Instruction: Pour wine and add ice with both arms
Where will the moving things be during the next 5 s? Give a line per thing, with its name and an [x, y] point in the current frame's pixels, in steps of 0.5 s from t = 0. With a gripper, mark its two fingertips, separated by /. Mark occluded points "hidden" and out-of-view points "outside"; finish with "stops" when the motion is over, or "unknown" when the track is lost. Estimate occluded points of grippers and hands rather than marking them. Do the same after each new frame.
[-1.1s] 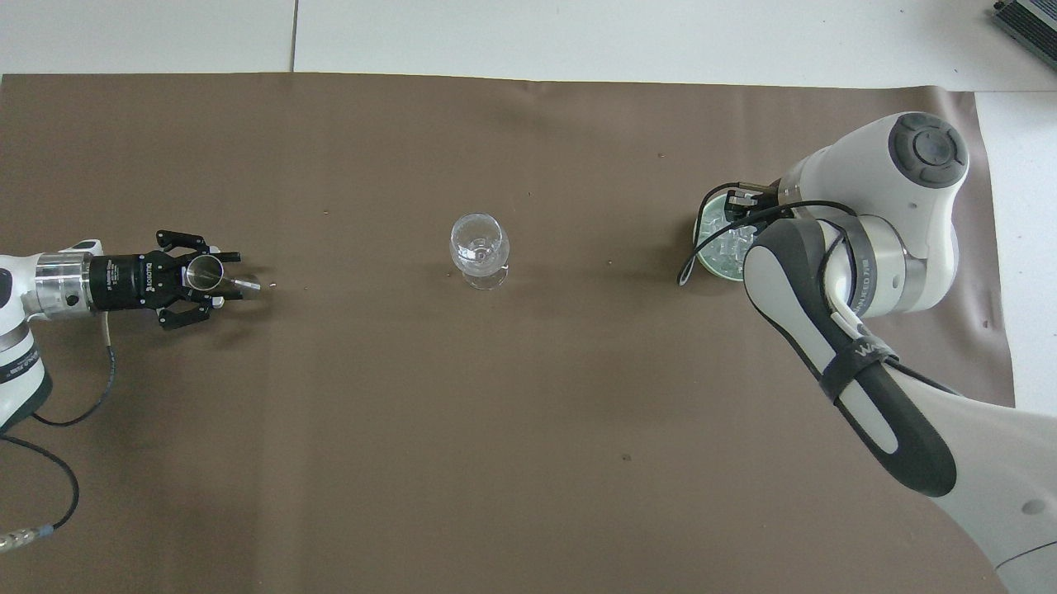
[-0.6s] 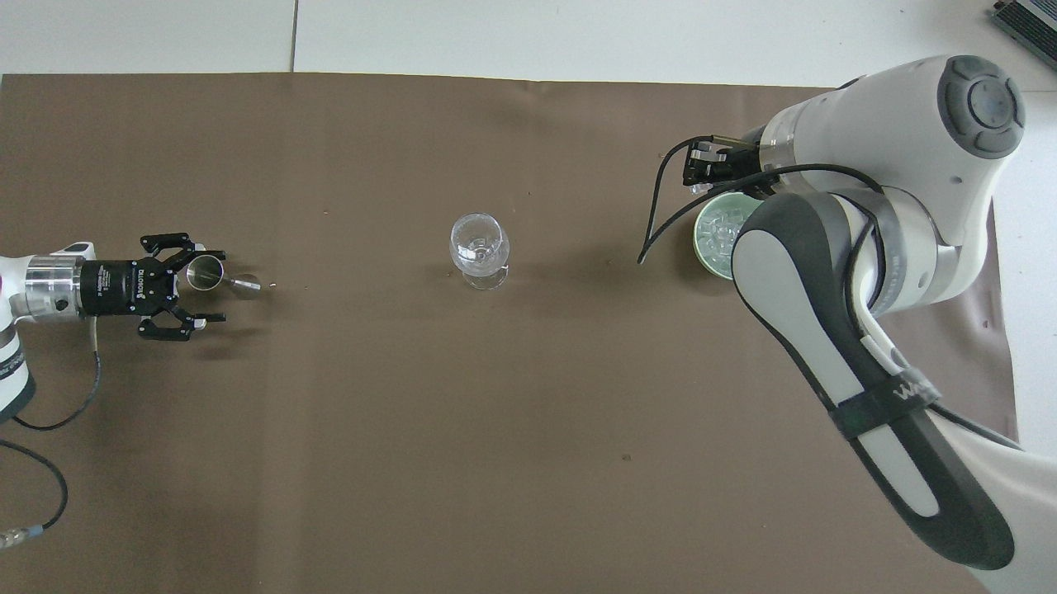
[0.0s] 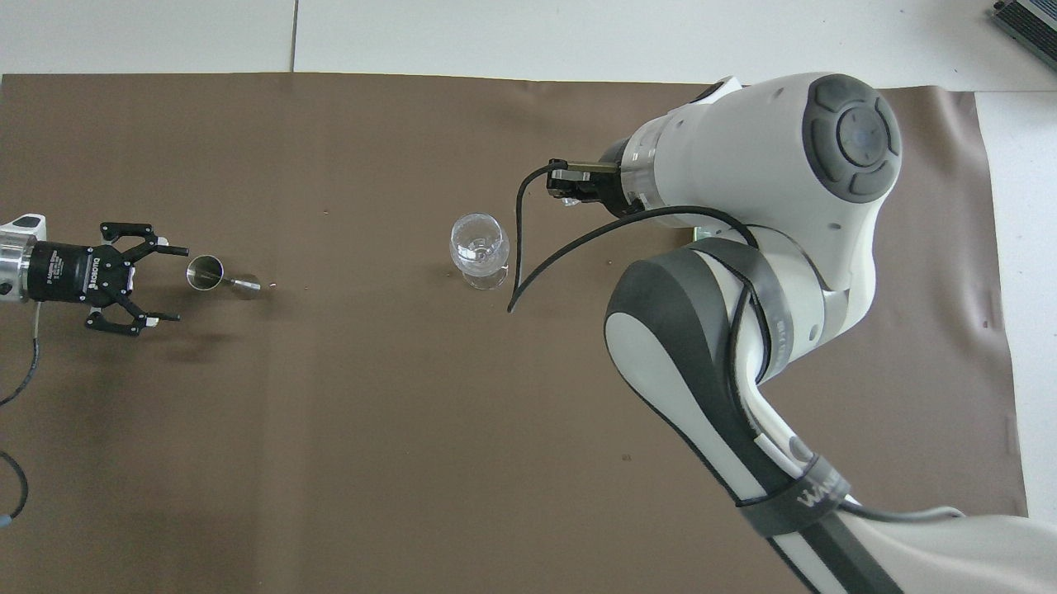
clear ice cube: [568, 201] [482, 219] [475, 231] [473, 241] [475, 246] [476, 248] stops
robot's left gripper: [186, 254]/[179, 314] [153, 248]/[139, 309] [110, 219]/[86, 281] [85, 199]/[51, 254] [97, 187]/[45, 230] [107, 174]/[40, 193] [149, 176]/[64, 178] [163, 233]/[73, 231] [153, 258]/[59, 255] [157, 282]/[63, 279] [121, 274]/[25, 267]
robot's right gripper: [584, 197]/[561, 194] [504, 209]/[478, 206] [495, 215]/[470, 212] [492, 233]/[468, 230] [493, 238]/[470, 235] [492, 237]/[469, 235] [492, 238]/[469, 236] [492, 239]/[468, 236] [493, 239]/[466, 236] [489, 239]/[462, 236] [584, 218]/[554, 216]

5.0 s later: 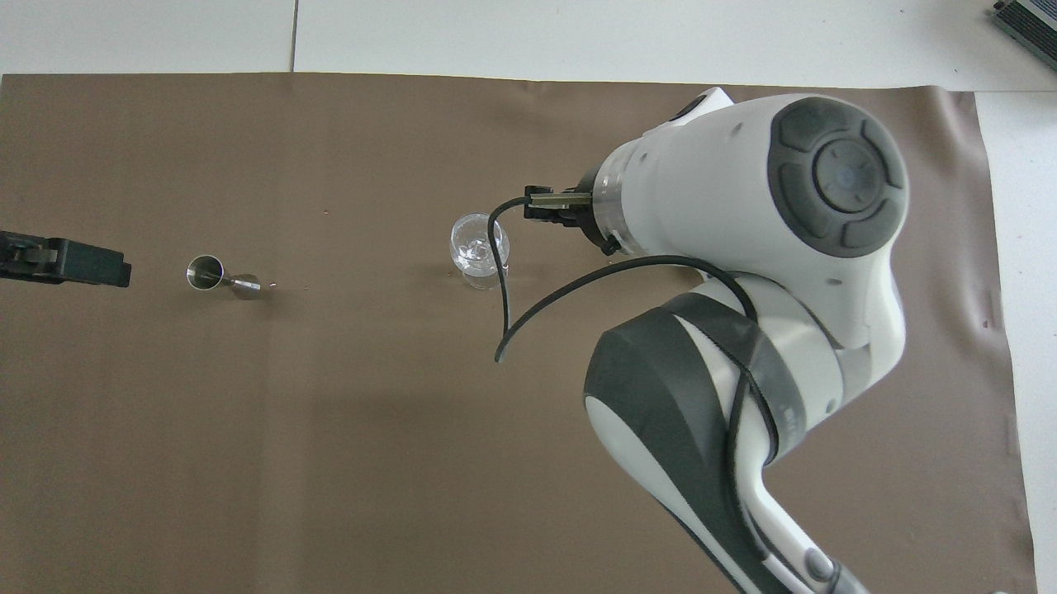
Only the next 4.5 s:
robot's right gripper: [572, 218]/[542, 216] [788, 211]/[747, 211] [919, 198]/[836, 193] [917, 212]/[833, 209] [992, 231]/[904, 231] [993, 248]/[902, 250] [1017, 281]/[923, 282] [1026, 289]/[931, 290] stops

